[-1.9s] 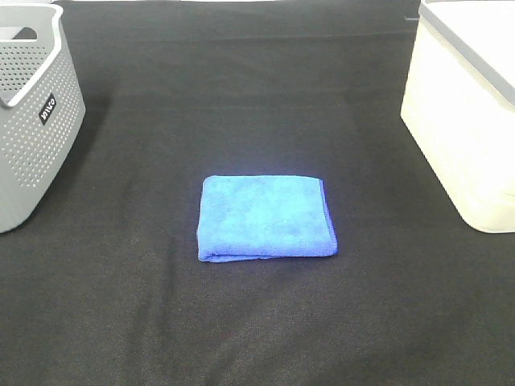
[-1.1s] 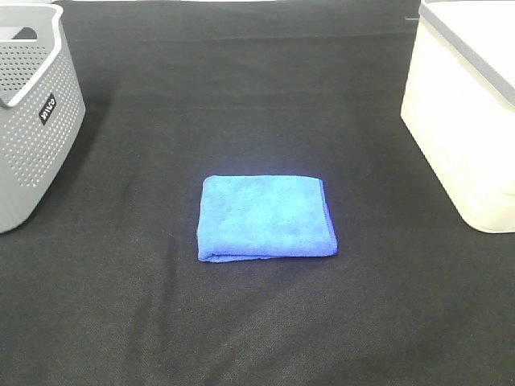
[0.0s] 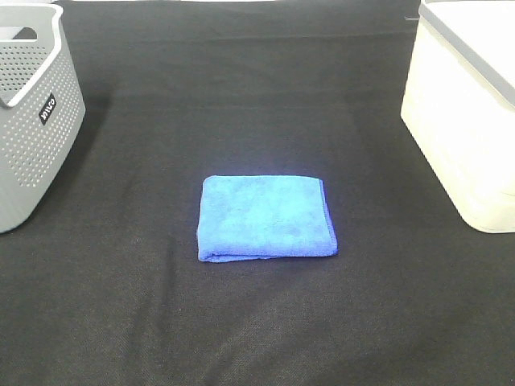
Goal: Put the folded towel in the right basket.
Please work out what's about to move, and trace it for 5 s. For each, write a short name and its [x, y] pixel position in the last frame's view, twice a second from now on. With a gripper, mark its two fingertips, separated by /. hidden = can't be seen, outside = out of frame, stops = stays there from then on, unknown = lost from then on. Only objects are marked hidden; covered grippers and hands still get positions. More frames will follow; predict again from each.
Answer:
folded blue towel: [266, 218] [266, 218] [266, 218] [266, 218] [266, 218] [266, 218] [266, 218] [266, 218] [266, 218] [258, 219] [245, 222]
black robot gripper: outside outside outside outside outside outside outside [289, 181]/[351, 206] [292, 202]/[353, 222] [247, 200]/[309, 222] [241, 213]/[269, 223]

